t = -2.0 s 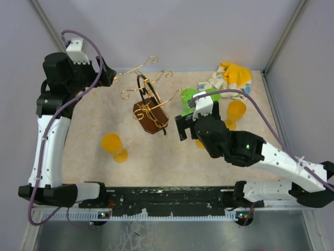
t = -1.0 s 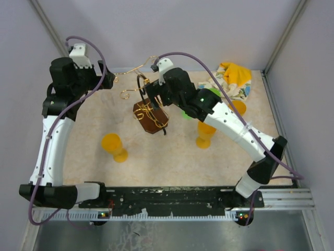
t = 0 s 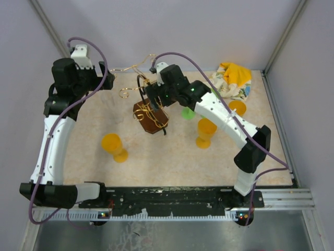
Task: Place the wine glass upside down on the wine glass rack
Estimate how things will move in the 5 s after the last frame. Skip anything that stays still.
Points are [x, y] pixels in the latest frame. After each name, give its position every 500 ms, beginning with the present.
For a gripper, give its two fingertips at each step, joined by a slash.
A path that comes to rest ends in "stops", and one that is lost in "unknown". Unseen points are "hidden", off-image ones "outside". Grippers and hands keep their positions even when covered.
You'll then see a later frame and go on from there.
clear wine glass: [112, 107] [112, 107] [112, 107] [112, 107] [112, 107] [112, 107] [112, 107] [112, 107] [112, 107] [104, 97] [85, 66]
robot's left gripper: [94, 76]/[113, 76] [94, 77]/[114, 77] [94, 77]/[114, 77] [95, 76]/[114, 77] [95, 76]/[114, 77] [95, 77]/[114, 78] [88, 85]/[108, 84] [85, 96]/[104, 93] [95, 100]/[105, 99] [99, 99]/[99, 99] [73, 66]/[73, 66]
robot's right gripper: [151, 105]/[168, 96] [152, 107]/[169, 97] [151, 109]/[168, 99] [152, 107]/[170, 97] [169, 80]/[190, 74] [197, 76]/[216, 74] [195, 77]/[214, 74] [196, 76]/[215, 72] [197, 78]/[216, 74] [197, 79]/[216, 75] [184, 81]/[200, 78]

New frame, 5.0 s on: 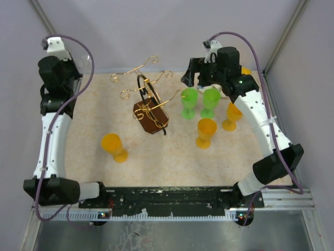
clear wine glass: [83, 63] [104, 54] [115, 58] [121, 63] [122, 63] [122, 60] [123, 55] [127, 52] [147, 51] [172, 56] [188, 68]
robot's left gripper: [72, 62]/[72, 62] [88, 65]/[88, 65] [94, 69]/[94, 69] [104, 73]/[104, 73] [102, 73]/[102, 73] [105, 72]/[105, 72] [108, 71]/[108, 71] [116, 71]/[116, 71] [126, 76]/[136, 82] [117, 62]/[131, 68] [113, 63]/[128, 68]
robot's right gripper: [182, 79]/[197, 77] [157, 60]/[165, 57] [139, 60]/[143, 61] [129, 55]/[131, 55] [125, 59]/[128, 60] [119, 54]/[122, 54] [117, 44]/[119, 44] [120, 42]/[121, 42] [132, 44]/[134, 44] [188, 31]/[190, 31] [186, 61]/[188, 61]

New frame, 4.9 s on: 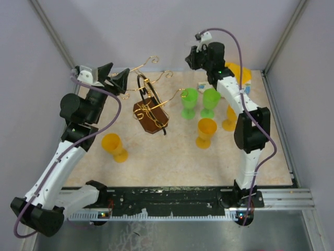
clear wine glass: [188, 67] [186, 73] [180, 78] [171, 79] [164, 80] [161, 81] [158, 81] stops
robot's left gripper: [113, 63]/[128, 68] [114, 63]/[129, 68] [113, 64]/[129, 68] [113, 64]/[129, 68] [115, 64]/[131, 69] [116, 65]/[132, 70] [119, 65]/[135, 71] stops
robot's right gripper: [186, 58]/[188, 58] [183, 61]/[185, 60] [173, 71]/[174, 70] [162, 70]/[163, 68] [156, 73]/[156, 72] [154, 74]/[155, 72] [152, 76]/[152, 75] [147, 77]/[148, 75] [148, 73]/[149, 72] [151, 70]/[152, 69] [156, 71]/[157, 70]

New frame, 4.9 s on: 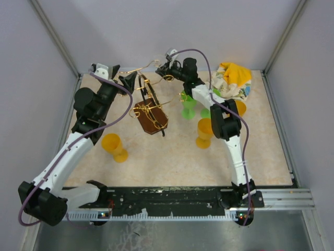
robot's left gripper: [121, 66]/[136, 71] [121, 66]/[136, 71] [121, 66]/[136, 72] [121, 67]/[137, 73] [120, 67]/[136, 72] [117, 66]/[133, 70] [116, 71]/[132, 75] stops
robot's right gripper: [156, 71]/[157, 70] [158, 72]/[159, 71] [159, 75]/[160, 74] [160, 77]/[164, 71] [176, 66]/[181, 60] [191, 73]/[194, 70] [193, 88]/[195, 86] [189, 95]/[190, 94] [188, 93]/[190, 90] [190, 83]/[194, 78] [192, 93]/[194, 90]

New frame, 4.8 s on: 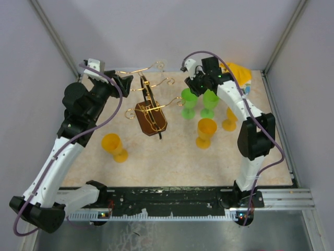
green plastic goblet: [189, 102] [192, 99] [195, 73] [177, 57] [151, 64] [135, 72] [130, 78] [129, 75] [117, 72] [99, 76] [102, 86]
robot's left gripper: [115, 71]/[132, 75] [116, 71]/[132, 75] [121, 61]/[136, 58] [125, 71]/[127, 60] [127, 74]/[123, 63] [127, 73]/[122, 64] [126, 72]/[123, 66] [122, 64]/[122, 64] [108, 54]/[108, 54] [90, 62]/[90, 62] [99, 79]/[99, 79]
robot's right gripper: [191, 92]/[195, 88] [194, 91]/[194, 91] [202, 65]/[202, 65] [191, 47]/[192, 47] [161, 57]/[161, 57] [146, 70]/[146, 70] [142, 75]/[142, 75] [142, 76]/[143, 75] [141, 84]/[155, 70] [158, 79]/[179, 65] [164, 82]/[186, 69]

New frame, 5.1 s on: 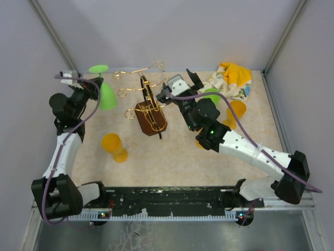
green plastic goblet: [104, 89] [111, 90] [118, 91] [125, 91] [120, 91] [115, 90] [116, 93] [119, 94] stops
robot's left gripper: [101, 78]/[101, 78] [110, 84]/[110, 84] [124, 87]/[124, 87] [123, 82]/[123, 82] [121, 79]/[121, 79] [111, 81]/[111, 81] [113, 85]/[113, 85] [108, 86]/[117, 89] [94, 82]/[106, 84] [93, 69]/[103, 68] [101, 73]/[111, 73]
robot's right gripper: [164, 82]/[186, 69] [165, 84]/[186, 71] [167, 83]/[188, 71] [168, 84]/[188, 71] [167, 85]/[187, 72] [167, 86]/[186, 73] [166, 87]/[185, 74] [165, 85]/[184, 72] [177, 68]/[200, 59] [215, 75]/[236, 74] [216, 90]/[226, 89]

